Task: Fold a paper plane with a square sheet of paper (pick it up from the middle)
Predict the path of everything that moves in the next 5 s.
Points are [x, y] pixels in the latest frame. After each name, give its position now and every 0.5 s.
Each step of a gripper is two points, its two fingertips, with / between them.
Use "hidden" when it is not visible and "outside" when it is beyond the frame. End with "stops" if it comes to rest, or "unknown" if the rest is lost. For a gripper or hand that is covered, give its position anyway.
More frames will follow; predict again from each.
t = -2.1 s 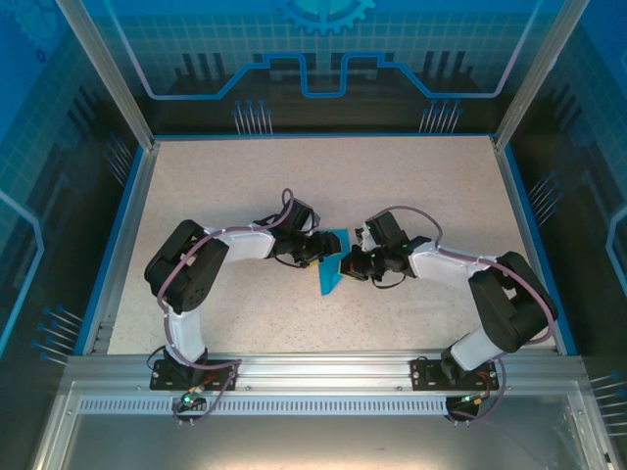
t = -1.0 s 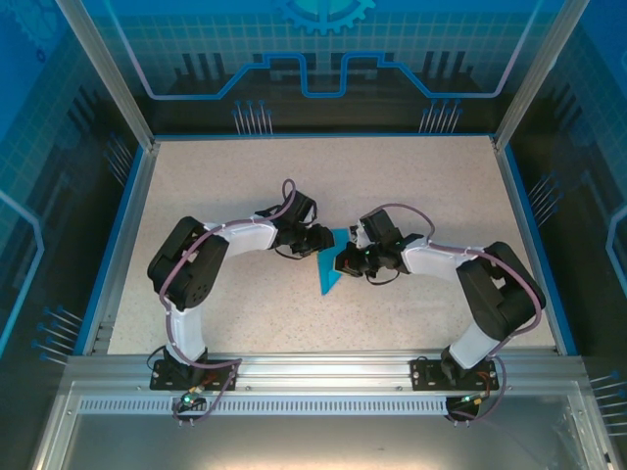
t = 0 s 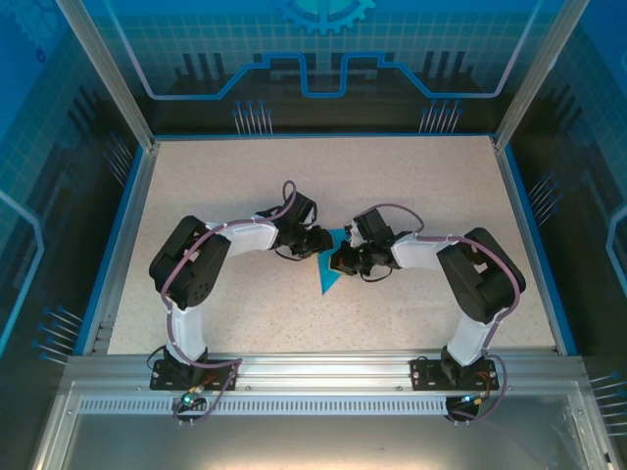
robot's left gripper: [320, 251]/[329, 248] [320, 251]/[329, 248] [320, 250]/[330, 246] [320, 244]/[324, 242] [319, 248]/[322, 246] [319, 248]/[322, 246] [319, 248]/[322, 247] [319, 248]/[322, 246] [318, 248]/[324, 245] [302, 244]/[310, 240] [300, 257]/[307, 254]

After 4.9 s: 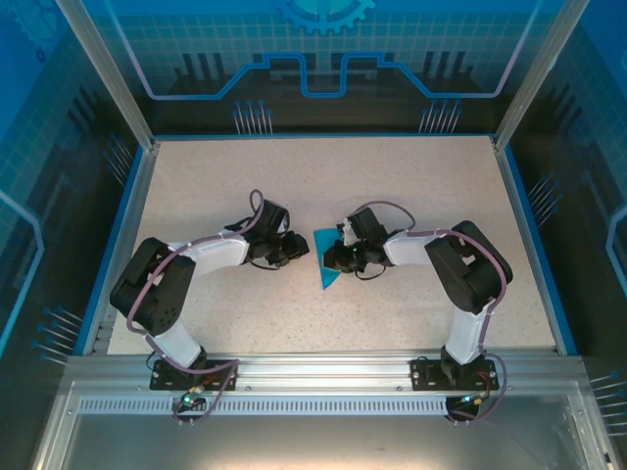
robot's left gripper: [298, 256]/[306, 252] [317, 268]/[320, 267] [324, 273]/[326, 272] [325, 280]/[327, 278] [324, 283]/[326, 282] stops
robot's right gripper: [324, 265]/[326, 266] [326, 265]/[326, 265] [326, 265]/[326, 265] [326, 265]/[326, 265] [326, 266]/[326, 266] [326, 266]/[326, 266] [328, 258]/[328, 258] [335, 271]/[335, 271] [335, 274]/[335, 274] [335, 278]/[335, 278] [338, 267]/[338, 267]

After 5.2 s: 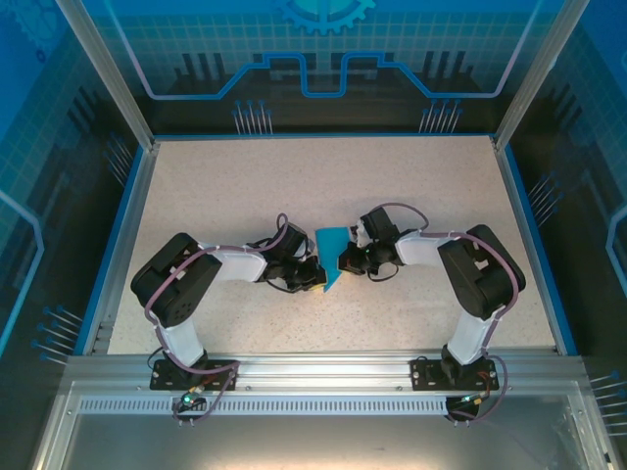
robot's left gripper: [323, 284]/[325, 284] [324, 284]/[325, 284] [324, 284]/[325, 284] [323, 284]/[325, 284] [322, 282]/[329, 280] [330, 275]/[335, 273] [331, 280]/[333, 279] [329, 281]/[332, 280] [328, 282]/[331, 282] [326, 287]/[328, 287] [323, 294]/[325, 294]
robot's right gripper: [339, 268]/[339, 268] [347, 259]/[347, 259] [348, 256]/[348, 256] [337, 262]/[337, 262] [337, 267]/[337, 267] stops

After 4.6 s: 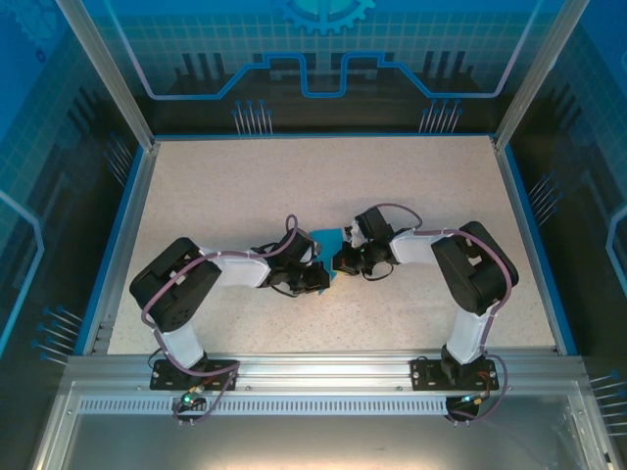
robot's left gripper: [326, 288]/[328, 287] [322, 295]/[324, 294] [321, 287]/[323, 287] [325, 273]/[327, 272] [320, 276]/[322, 275] [320, 276]/[322, 275] [320, 276]/[322, 275] [315, 279]/[321, 277] stops
robot's right gripper: [333, 269]/[333, 269] [333, 269]/[333, 269] [335, 267]/[335, 267] [335, 258]/[335, 258] [331, 267]/[331, 267] [332, 267]/[332, 267] [356, 250]/[358, 251] [346, 256]/[355, 259] [340, 262]/[348, 265] [338, 262]/[344, 265] [337, 261]/[342, 263]

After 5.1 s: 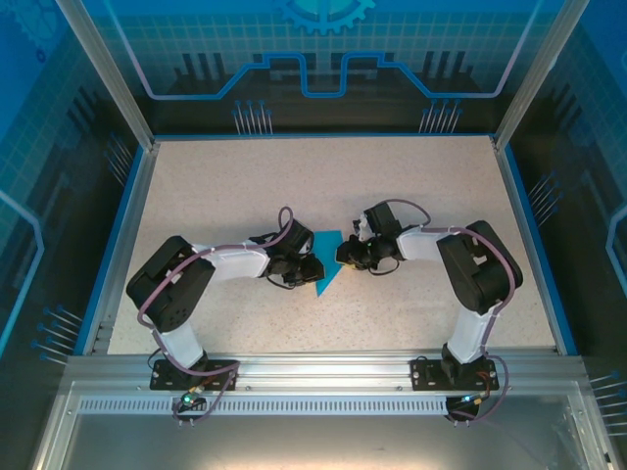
folded blue paper: [326, 258] [326, 257] [338, 255] [345, 257] [351, 258] [352, 259] [351, 259] [349, 260] [348, 262] stops
robot's left gripper: [314, 279]/[321, 277] [307, 274]/[324, 270] [301, 259]/[329, 254] [294, 244]/[324, 243] [304, 258]/[328, 269] [325, 260]/[342, 277] [330, 266]/[343, 279] [334, 265]/[343, 273] [336, 267]/[341, 271] [335, 271]/[338, 274] [333, 271]/[336, 272]
robot's right gripper: [336, 260]/[341, 262] [338, 257]/[338, 257] [352, 254]/[352, 254] [354, 233]/[354, 233] [355, 252]/[355, 252] [359, 258]/[359, 258] [357, 258]/[357, 258] [354, 259]/[354, 259] [350, 255]/[355, 263] [347, 244]/[364, 256] [349, 254]/[364, 260]

